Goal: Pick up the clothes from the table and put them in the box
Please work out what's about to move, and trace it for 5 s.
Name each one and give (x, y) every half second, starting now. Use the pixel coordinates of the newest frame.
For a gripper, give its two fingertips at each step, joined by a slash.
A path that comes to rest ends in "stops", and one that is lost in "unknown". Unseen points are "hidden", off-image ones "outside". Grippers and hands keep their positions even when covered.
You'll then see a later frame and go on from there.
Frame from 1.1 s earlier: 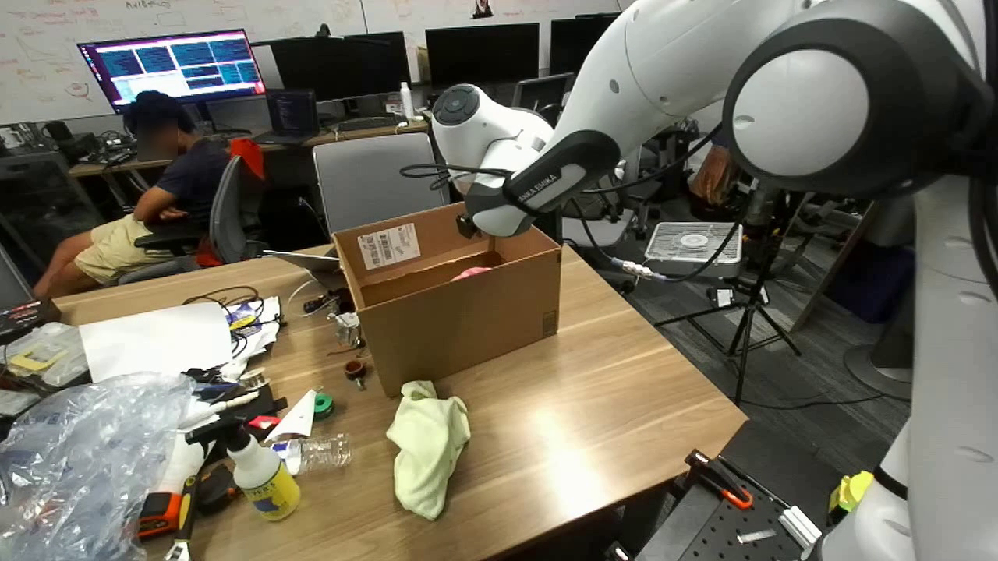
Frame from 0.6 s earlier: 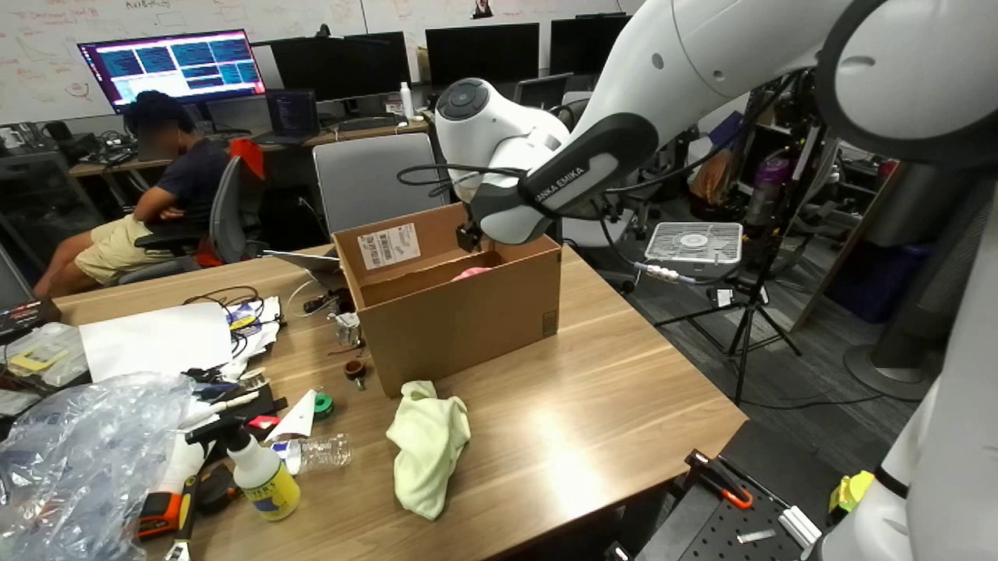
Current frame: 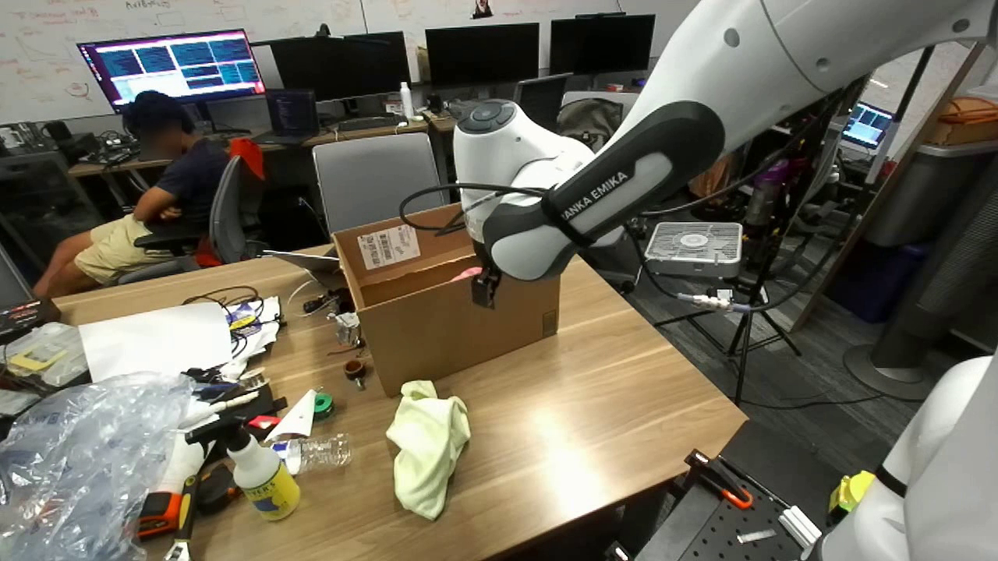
gripper: (509, 267)/(491, 304) (509, 333)/(502, 373) (492, 374)/(496, 418) (478, 394)/(482, 438) (461, 391)/(458, 432) (447, 391)/(439, 431) (437, 409)/(429, 451) (447, 426)/(441, 468) (456, 434)/(450, 475) (457, 436)/(450, 477) (457, 442)/(453, 464)

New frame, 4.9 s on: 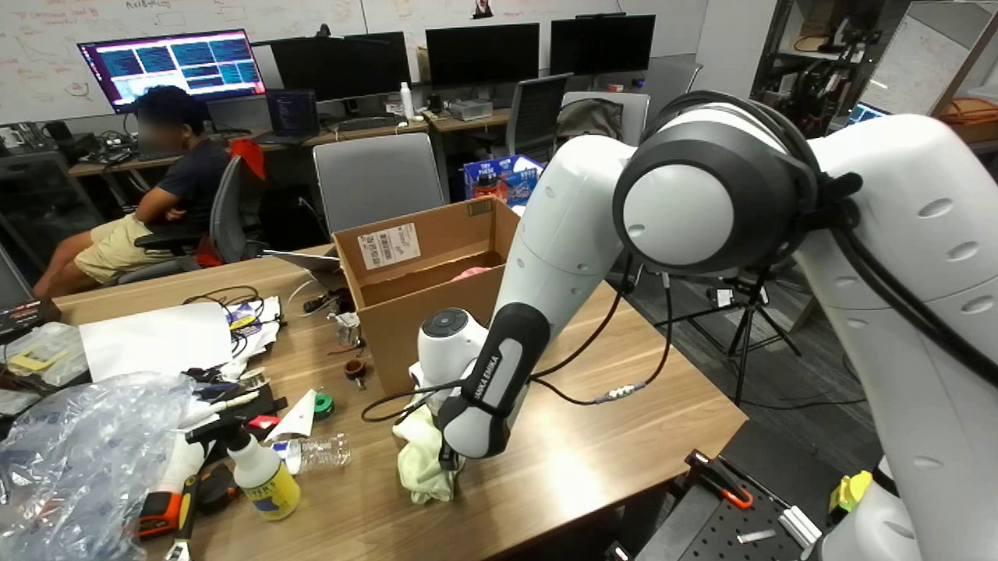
pale yellow-green cloth: (429, 447) (428, 419) (427, 391) (424, 333) (420, 274) hidden hidden hidden hidden hidden hidden
gripper: (457, 441)/(453, 467) (455, 436)/(454, 441) (447, 393)/(446, 397) (440, 317)/(438, 321) (440, 253)/(438, 257) (439, 203)/(436, 207) (465, 185)/(461, 189) (483, 181)/(465, 199) (496, 188)/(465, 215) (534, 203)/(503, 230) (604, 218)/(571, 243)

